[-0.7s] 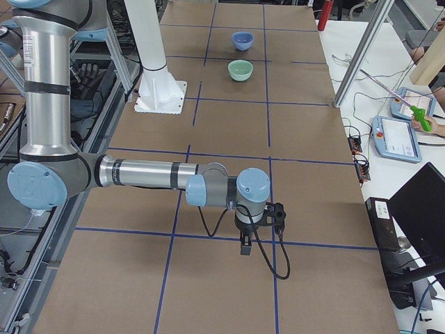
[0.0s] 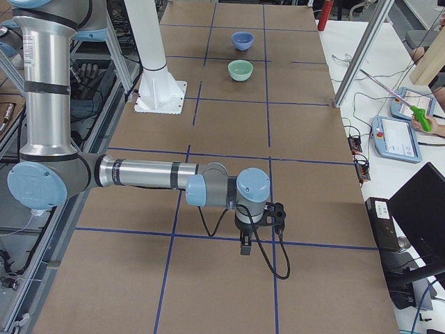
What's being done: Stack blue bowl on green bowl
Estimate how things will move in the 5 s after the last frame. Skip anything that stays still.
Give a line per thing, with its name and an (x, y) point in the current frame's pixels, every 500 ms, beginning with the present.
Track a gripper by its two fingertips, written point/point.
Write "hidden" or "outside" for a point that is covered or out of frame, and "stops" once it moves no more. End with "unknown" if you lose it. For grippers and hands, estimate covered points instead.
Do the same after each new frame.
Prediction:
blue bowl: (243, 40) (243, 40) (243, 40) (242, 40) (241, 40) (240, 38) (238, 25) (239, 19) (240, 23) (242, 47) (242, 54)
left gripper: outside outside (242, 32)/(242, 29) (242, 32)/(242, 30) (241, 33)/(241, 31) (240, 33)/(240, 31) (239, 19)/(239, 17) (240, 14)/(240, 11) (239, 17)/(239, 15) (240, 41)/(240, 39) (241, 48)/(241, 46)

